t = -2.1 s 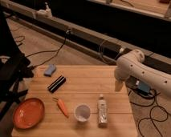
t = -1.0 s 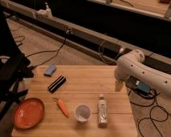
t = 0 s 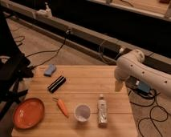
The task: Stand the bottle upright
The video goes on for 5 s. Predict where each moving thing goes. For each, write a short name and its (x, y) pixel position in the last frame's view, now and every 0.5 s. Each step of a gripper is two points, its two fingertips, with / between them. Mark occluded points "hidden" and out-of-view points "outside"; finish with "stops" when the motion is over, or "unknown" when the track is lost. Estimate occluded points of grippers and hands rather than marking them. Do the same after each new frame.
clear plastic bottle: (102, 112) (102, 112) (102, 112) (102, 112) (102, 112) (102, 112) (103, 111) (103, 111) (104, 110) (105, 109) (105, 102)
robot's right gripper: (117, 91)/(116, 73) (110, 96)/(110, 79) (107, 98)/(106, 81) (104, 97)/(110, 83) (105, 94)/(114, 81) (102, 96)/(112, 86) (100, 97)/(111, 88) (98, 99)/(110, 90) (97, 100)/(105, 94) (100, 97)/(102, 96) (100, 87)/(101, 85)

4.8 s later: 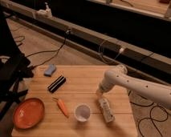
clear plastic bottle: (106, 108) (104, 92) (103, 85) (102, 82) (99, 77) (97, 72) (94, 69) (93, 69) (94, 68) (94, 69) (94, 71)
robot's right gripper: (100, 92)/(101, 91) (98, 75)/(100, 74) (97, 71)/(98, 69) (97, 70)/(99, 68) (95, 65)/(96, 64) (94, 58)/(95, 56) (93, 57)/(95, 56) (92, 59)/(93, 57) (93, 58)/(95, 57) (93, 60)/(95, 59) (90, 64)/(100, 58)

